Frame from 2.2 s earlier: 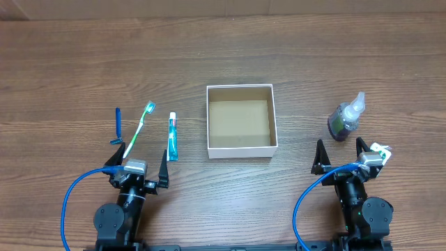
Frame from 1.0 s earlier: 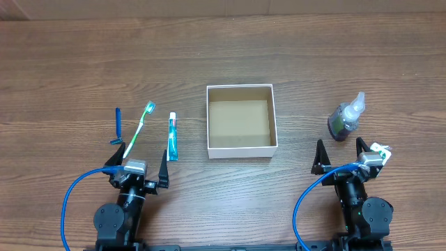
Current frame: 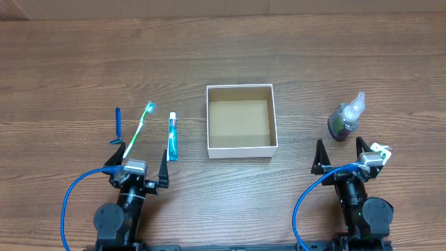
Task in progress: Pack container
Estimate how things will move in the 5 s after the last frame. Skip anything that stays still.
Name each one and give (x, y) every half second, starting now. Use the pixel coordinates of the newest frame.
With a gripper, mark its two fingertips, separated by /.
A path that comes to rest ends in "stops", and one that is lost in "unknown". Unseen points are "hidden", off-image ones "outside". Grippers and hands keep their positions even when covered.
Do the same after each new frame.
clear soap pump bottle: (345, 119) (345, 119) (345, 119) (345, 119) (345, 119) (345, 119) (328, 102) (312, 86) (276, 90) (232, 108) (232, 111)
robot's left gripper: (127, 144)/(164, 151) (127, 151)/(164, 155) (117, 140)/(157, 142) (121, 137)/(160, 136) stops
robot's right gripper: (320, 140)/(357, 139) (321, 140)/(356, 141) (340, 94)/(379, 102) (356, 86)/(392, 101) (343, 99)/(377, 110) (346, 104)/(367, 109) (351, 106)/(361, 108) (340, 98)/(351, 99) (258, 70)/(269, 67) (231, 76)/(235, 76) (227, 68)/(242, 68)

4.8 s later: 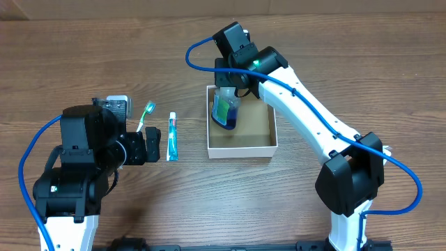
clear soap pump bottle: (226, 107) (240, 116) (240, 116) (240, 116) (240, 116) (240, 116) (240, 116) (240, 116) (239, 116) stops
green and white soap packet: (375, 160) (375, 160) hidden (375, 160) (375, 160) (374, 159) (356, 144) (313, 107) (272, 111) (261, 130) (259, 133)
robot's right gripper: (228, 71)/(233, 71) (226, 73)/(250, 73) (288, 59)/(317, 73) (380, 114)/(403, 145) (370, 142)/(389, 171) (366, 150)/(384, 171) (369, 154)/(379, 165) (331, 86)/(348, 91) (265, 106)/(280, 105) (259, 106)/(282, 105) (342, 82)/(364, 95)

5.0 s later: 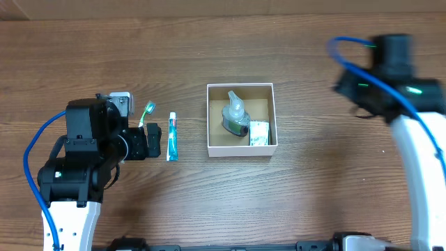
teal toothpaste tube: (172, 137) (172, 137) (172, 137) (172, 137) (172, 137) (176, 128) (195, 91) hidden hidden (235, 146) (235, 146)
robot's left gripper: (121, 133)/(159, 132) (150, 131)/(184, 130) (160, 137)/(189, 135) (164, 134)/(187, 133) (168, 135)/(180, 134) (172, 133)/(173, 133) (214, 89)/(215, 89) (237, 130)/(237, 130) (230, 121)/(240, 135) (113, 90)/(149, 88) (130, 123)/(156, 119)
robot's right gripper: (342, 82)/(364, 95) (358, 110)/(380, 125) stops

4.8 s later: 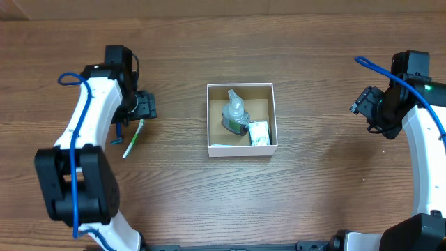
green and white toothbrush: (139, 129) (142, 129) (146, 129) (169, 104) hidden (241, 128) stops
blue razor: (118, 127) (118, 127) (118, 127) hidden hidden (118, 127) (118, 127) (118, 126) (125, 123) (131, 121) (133, 121)
robot's left gripper: (122, 119)/(150, 115) (135, 130)/(157, 126) (146, 130)/(147, 130) (168, 98)/(168, 98) (247, 119)/(247, 119) (233, 118)/(241, 126) (111, 87)/(139, 82) (115, 131)/(137, 123) (123, 130)/(137, 125) (130, 128)/(131, 127) (163, 94)/(164, 94)

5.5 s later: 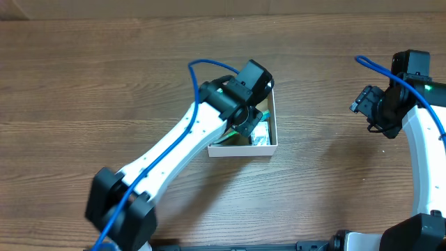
robot's left gripper: (241, 118)/(241, 118) (233, 126)/(244, 133) (179, 86)/(201, 90) (105, 85)/(143, 74) (94, 109)/(137, 97) (92, 184)/(135, 174) (94, 195)/(137, 184) stops
robot's right gripper: (357, 109)/(380, 125) (357, 108)/(381, 125) (333, 96)/(363, 110) (306, 77)/(341, 84) (325, 101)/(363, 111) (332, 143)/(368, 153) (334, 153)/(371, 164) (342, 157)/(379, 166) (322, 139)/(357, 141) stops

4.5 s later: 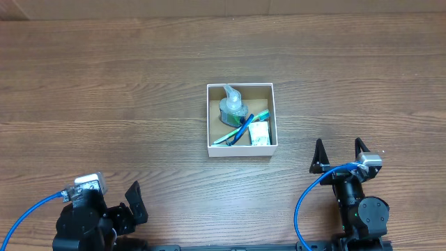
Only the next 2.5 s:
robot's left gripper: (95, 195)/(137, 184) (95, 193)/(137, 182) (108, 149)/(148, 147) (119, 147)/(158, 148) (123, 146)/(161, 149) (123, 146)/(161, 149)

